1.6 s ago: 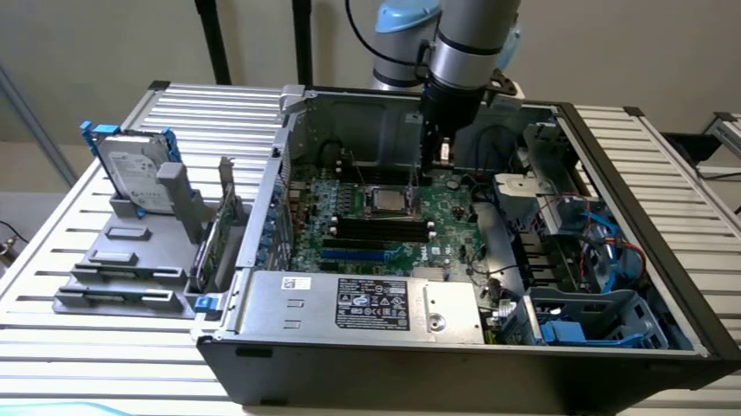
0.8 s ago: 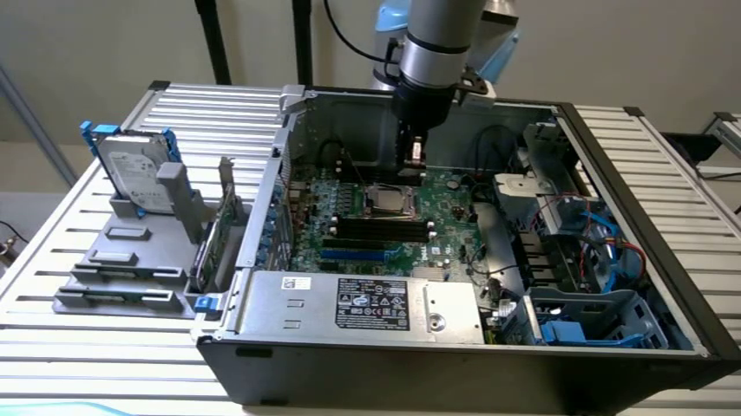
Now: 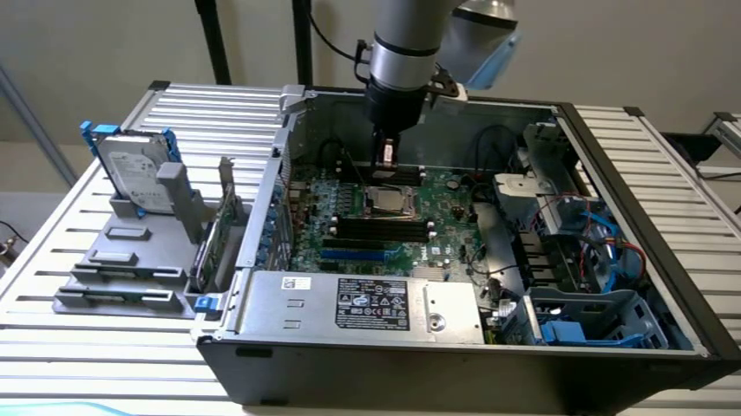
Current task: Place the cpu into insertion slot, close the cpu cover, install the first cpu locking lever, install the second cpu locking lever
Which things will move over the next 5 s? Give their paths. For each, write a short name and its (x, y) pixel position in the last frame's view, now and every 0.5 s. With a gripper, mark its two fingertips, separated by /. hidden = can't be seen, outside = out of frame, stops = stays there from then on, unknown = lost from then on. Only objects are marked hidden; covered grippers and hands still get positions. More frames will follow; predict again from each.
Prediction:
gripper: (375, 187)/(375, 187) (370, 190)/(370, 190) (369, 193)/(369, 193) (371, 197)/(371, 196) (369, 200)/(369, 199) (368, 202)/(368, 201) (367, 204)/(367, 204) (367, 207)/(367, 207) (366, 206)/(366, 206) (362, 201)/(362, 201) (353, 200)/(353, 200)

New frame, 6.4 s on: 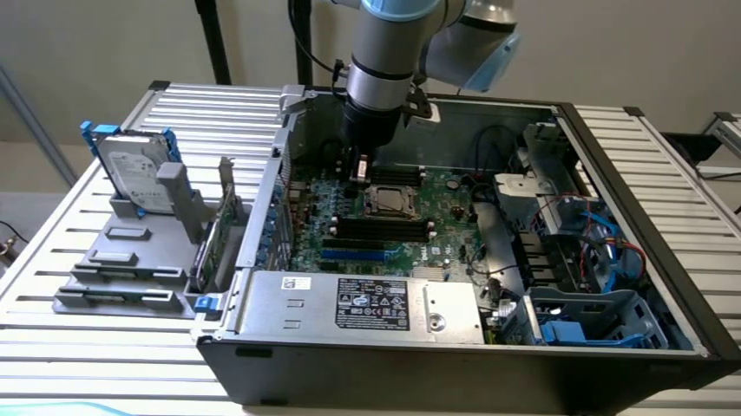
gripper: (349, 198)/(349, 198) (349, 198)/(349, 198) (344, 197)/(344, 196) (340, 191)/(340, 191) (340, 186)/(340, 186) (340, 182)/(340, 182) (341, 179)/(341, 178) (342, 178)/(342, 177) (343, 177)/(343, 176) (339, 175)/(339, 175) (334, 173)/(334, 172)

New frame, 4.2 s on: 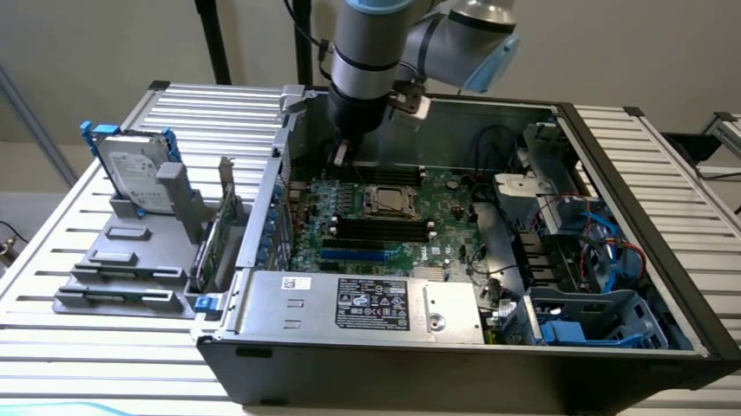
second metal cpu locking lever: (357, 170) (357, 170) (357, 170) (357, 170) (357, 170) (357, 170) (357, 170) (357, 170) (358, 170) (362, 169) (373, 171)
gripper: (342, 176)/(343, 176) (337, 174)/(337, 174) (334, 171)/(334, 171) (334, 169)/(334, 168) (336, 167)/(336, 167) (338, 167)/(338, 166) (340, 165)/(340, 165) (341, 161)/(341, 161) (342, 159)/(343, 159) (350, 159)/(350, 159) (364, 159)/(364, 159)

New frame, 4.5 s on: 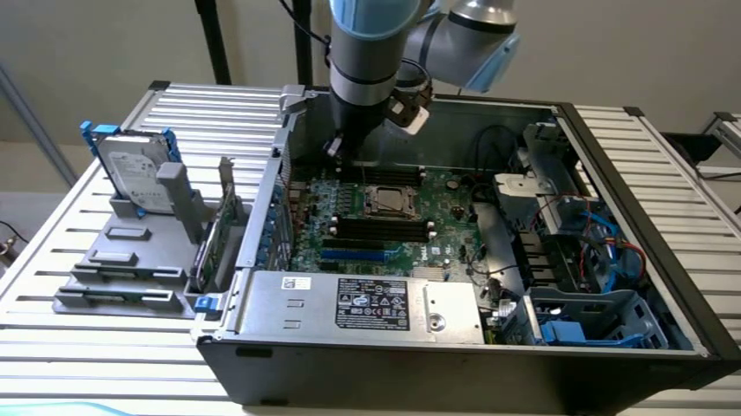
second metal cpu locking lever: (362, 169) (373, 171) (379, 172) (379, 173) stops
gripper: (350, 159)/(350, 159) (364, 159)/(364, 159) (374, 161)/(374, 160) (374, 164)/(374, 164) (373, 168)/(373, 168) (372, 172)/(373, 172) (370, 176)/(370, 176) stops

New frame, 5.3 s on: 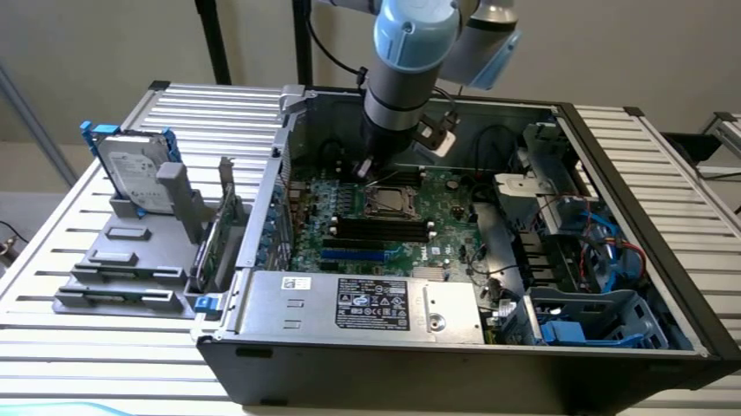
gripper: (374, 181)/(374, 180) (377, 182)/(377, 182) (380, 183)/(380, 183) (383, 184)/(384, 184) (386, 186)/(386, 185) (388, 186)/(388, 186) (390, 187)/(390, 187) (393, 187)/(393, 187) stops

